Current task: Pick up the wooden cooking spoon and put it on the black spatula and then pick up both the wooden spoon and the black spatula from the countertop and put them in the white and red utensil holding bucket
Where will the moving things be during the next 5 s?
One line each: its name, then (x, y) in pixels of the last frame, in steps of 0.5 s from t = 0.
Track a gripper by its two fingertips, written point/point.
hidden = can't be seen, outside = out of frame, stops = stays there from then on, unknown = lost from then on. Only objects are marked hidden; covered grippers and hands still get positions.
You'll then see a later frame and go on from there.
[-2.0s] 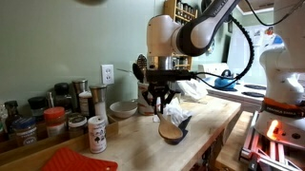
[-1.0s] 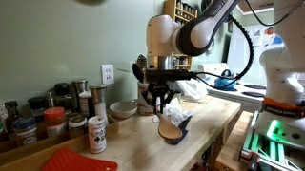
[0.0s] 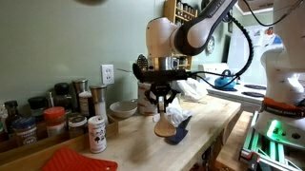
wooden cooking spoon: (164, 124) (165, 120) (172, 117) (181, 121) (185, 126) (180, 128) (183, 134) (184, 135) (182, 135) (182, 136) (181, 130)
black spatula: (179, 131) (179, 131) (179, 131) (180, 131) (180, 131) (180, 131) (180, 130) (180, 130) (179, 130) (179, 129) (181, 124)
gripper: (164, 111)/(159, 112) (172, 109)/(167, 109) (180, 111)/(175, 111) (189, 113)/(185, 112) (193, 117)/(188, 117) (189, 119)/(184, 118) (196, 122)/(183, 120) (200, 125)/(181, 122) (192, 127)/(182, 125) (188, 125)/(182, 124) (188, 123)/(184, 122)

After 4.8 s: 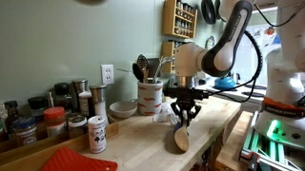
wooden cooking spoon: (182, 136) (178, 122) (172, 111) (165, 102) (161, 86) (157, 68) (154, 56) (152, 45) (151, 38) stops
black spatula: (180, 129) (183, 118) (177, 111) (171, 106) (167, 94) (162, 80) (157, 69) (153, 60) (151, 55) (150, 52) (149, 51)
gripper: (188, 125)/(183, 124) (186, 116)/(183, 116) (181, 111)/(178, 110) (175, 104)/(173, 103) (168, 92)/(165, 92) (165, 79)/(163, 79) (162, 71)/(160, 71) (157, 62)/(155, 62) (154, 57)/(152, 57) (152, 55)/(151, 55) (152, 55)/(150, 55)

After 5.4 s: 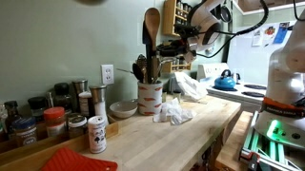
wooden cooking spoon: (153, 38) (154, 41) (155, 46) (155, 54) (154, 62) (152, 65) (152, 69) (152, 71) (149, 78) stops
black spatula: (148, 50) (149, 53) (150, 58) (150, 66) (149, 72) (149, 74) (148, 77) (148, 79) (144, 79) stops
gripper: (151, 55)/(150, 54) (151, 56)/(150, 55) (153, 60)/(152, 59) (153, 67)/(152, 66) (152, 73)/(151, 72) (151, 75)/(150, 74) (151, 79)/(150, 78) (151, 81)/(150, 80) (151, 82)/(149, 79) (153, 82)/(149, 76) (157, 77)/(153, 72)

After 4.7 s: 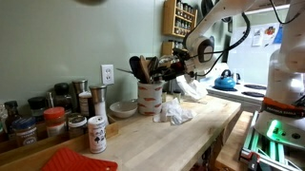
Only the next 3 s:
gripper: (154, 80)/(150, 74) (158, 77)/(154, 72) (162, 78)/(155, 73) (167, 74)/(156, 67) (172, 68)/(158, 59) (177, 60)/(162, 51) (179, 49)/(165, 37)

